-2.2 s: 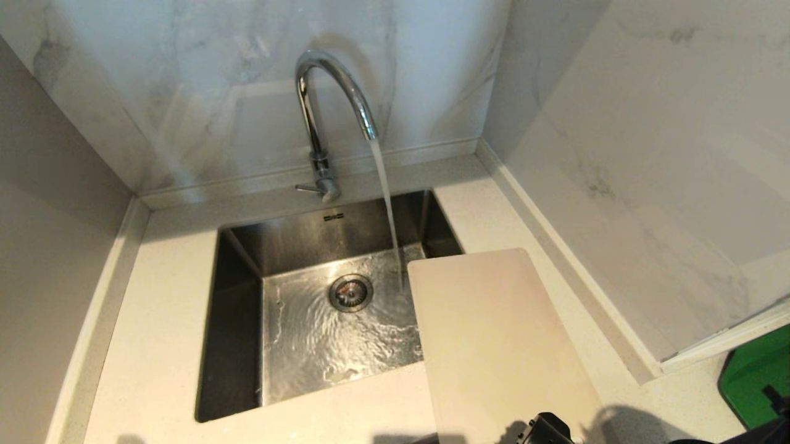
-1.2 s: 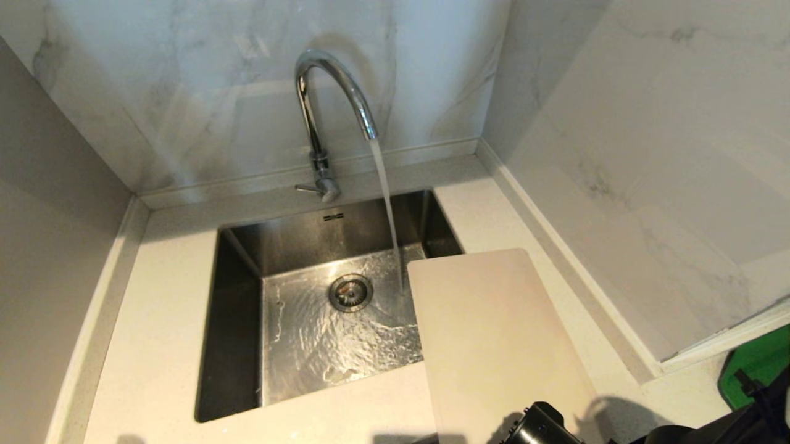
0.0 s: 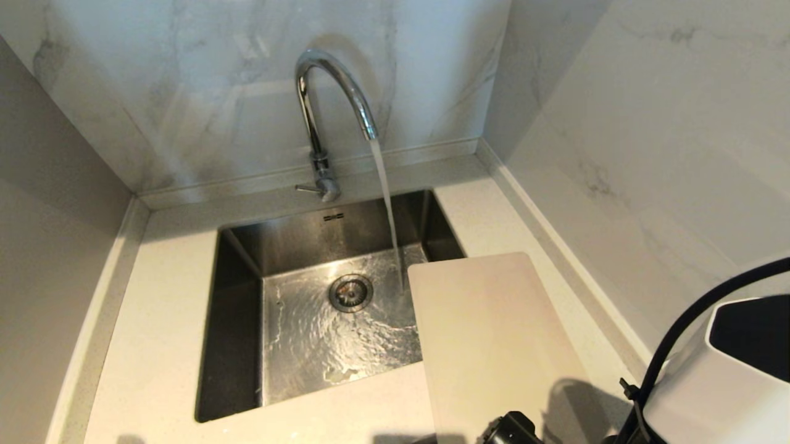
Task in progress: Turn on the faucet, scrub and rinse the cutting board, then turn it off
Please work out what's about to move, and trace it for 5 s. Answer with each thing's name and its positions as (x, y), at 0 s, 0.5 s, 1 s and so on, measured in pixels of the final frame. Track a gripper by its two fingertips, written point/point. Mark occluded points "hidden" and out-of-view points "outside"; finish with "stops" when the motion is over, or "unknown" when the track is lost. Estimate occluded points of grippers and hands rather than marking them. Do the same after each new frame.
beige cutting board: (500, 368) (500, 370) (499, 377) (496, 390) (494, 392) (511, 396) (526, 395) (530, 392) (525, 378) (520, 361) (520, 352)
robot's right gripper: outside outside outside outside outside outside outside outside outside (568, 443)/(563, 430) (563, 403)/(559, 393)

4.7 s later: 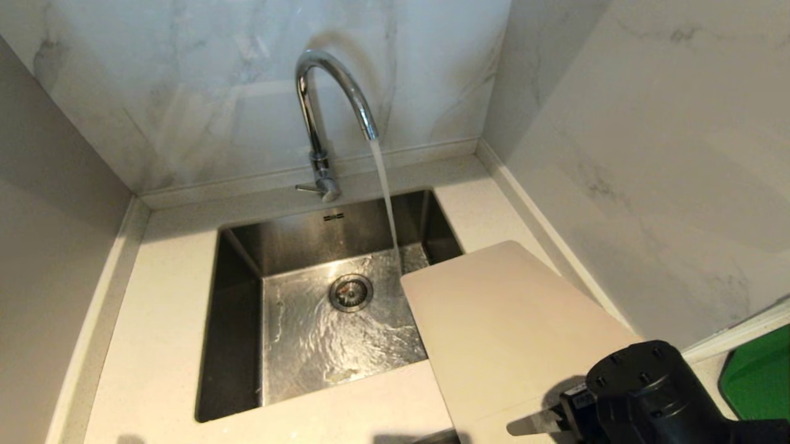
beige cutting board: (520, 355) (521, 348) (516, 327) (490, 333) (466, 323) (435, 320) (409, 344) (394, 366) (405, 352) (398, 310) (387, 282)
robot's right gripper: (566, 424)/(562, 412) (565, 393)/(560, 384) (563, 362)/(558, 354) (543, 367)/(538, 360) (534, 345)/(530, 339) (507, 326)/(502, 322) (486, 338)/(481, 335) (472, 344)/(467, 342) (475, 330)/(470, 329) (461, 287)/(456, 286) (444, 263)/(439, 262)

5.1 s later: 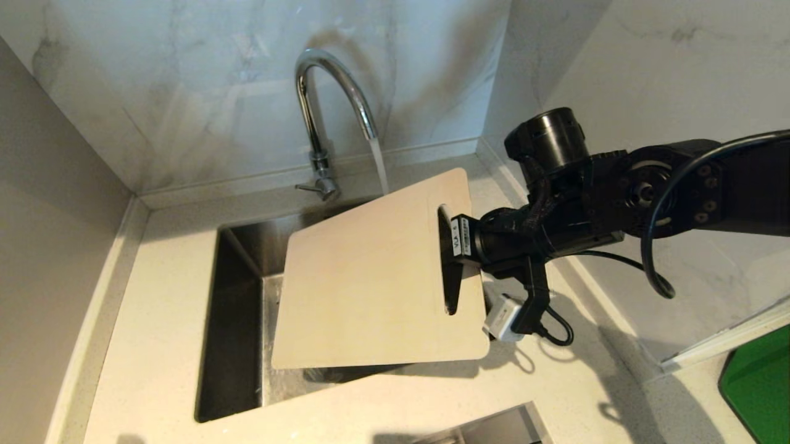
beige cutting board: (385, 279) (376, 268) (368, 261) (365, 259) (362, 257) (362, 259) (350, 255) (347, 259) (347, 272) (350, 291) (351, 286)
robot's right gripper: (442, 263)/(437, 262) (430, 254)/(425, 253) (420, 248)/(416, 247) (415, 241)/(410, 239) (411, 243)/(407, 242) (410, 246)/(406, 244) (400, 240)/(396, 239) (398, 244)/(394, 243) (397, 253)/(393, 252) (406, 267)/(401, 265) (410, 266)/(406, 264)

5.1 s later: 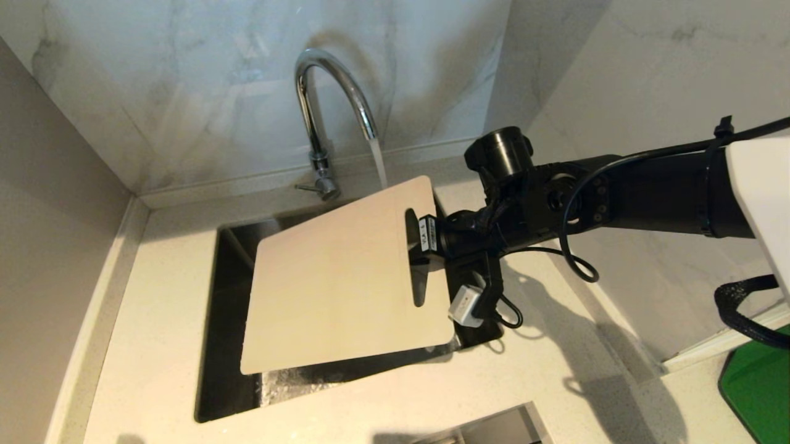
beige cutting board: (351, 282) (348, 274) (345, 266) (347, 266) (346, 265) (349, 278) (355, 296) (360, 315) (373, 314) stops
robot's right gripper: (409, 262)/(405, 260) (406, 247)/(402, 246) (401, 245)/(397, 244) (401, 250)/(397, 248) (400, 249)/(397, 248) (397, 254)/(393, 253) (404, 274)/(400, 273) (421, 293)/(417, 292) (438, 295)/(433, 294) stops

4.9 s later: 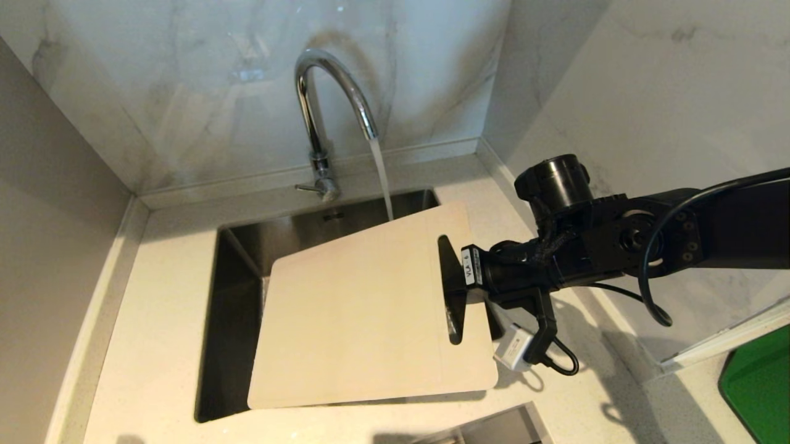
beige cutting board: (375, 314) (375, 314) (375, 313) (375, 311) (374, 312) (373, 314) (373, 314) (367, 314) (350, 323) (339, 332) (337, 335)
yellow and green sponge: hidden hidden hidden hidden hidden (5, 290) (70, 273) (164, 258) (259, 237) (315, 223) (346, 232)
robot's left gripper: outside outside outside outside outside outside (55, 292)/(56, 291) (152, 275)/(153, 275) (252, 253)/(254, 252) (311, 238)/(312, 237) (343, 239)/(344, 238)
robot's right gripper: (441, 294)/(437, 292) (441, 292)/(437, 291) (441, 292)/(437, 290) (440, 290)/(436, 288) (439, 291)/(435, 289) (438, 293)/(434, 291) (437, 293)/(433, 292) (432, 293)/(428, 292) (421, 298)/(417, 296) (409, 306)/(404, 305) (408, 309)/(403, 307)

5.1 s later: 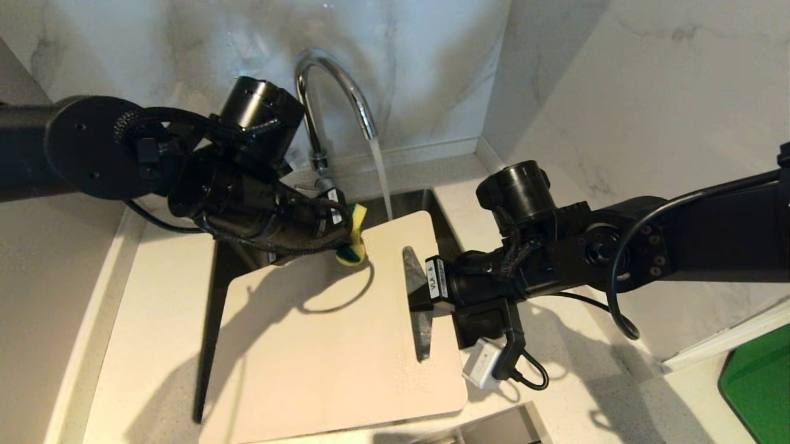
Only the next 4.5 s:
beige cutting board: (337, 335) (349, 328) (352, 330) (355, 327) (353, 320) (347, 320) (342, 323) (346, 322) (350, 322) (353, 313)
yellow and green sponge: (353, 236) (345, 244) (321, 252) (285, 261) (240, 271) (223, 250) (202, 169) (288, 214) (359, 257) (349, 273)
robot's left gripper: (345, 246)/(346, 246) (340, 258)/(341, 257) (321, 267)/(321, 267) (283, 275)/(284, 275) (232, 286)/(233, 286) (220, 264)/(221, 264) (200, 185)/(201, 185) (318, 235)/(319, 235) (349, 274)/(350, 274) (342, 286)/(343, 286)
robot's right gripper: (407, 306)/(402, 305) (406, 296)/(402, 294) (408, 295)/(404, 293) (408, 290)/(404, 289) (411, 287)/(407, 285) (412, 288)/(408, 286) (412, 289)/(408, 287) (413, 288)/(409, 286) (419, 290)/(415, 289) (422, 282)/(418, 279)

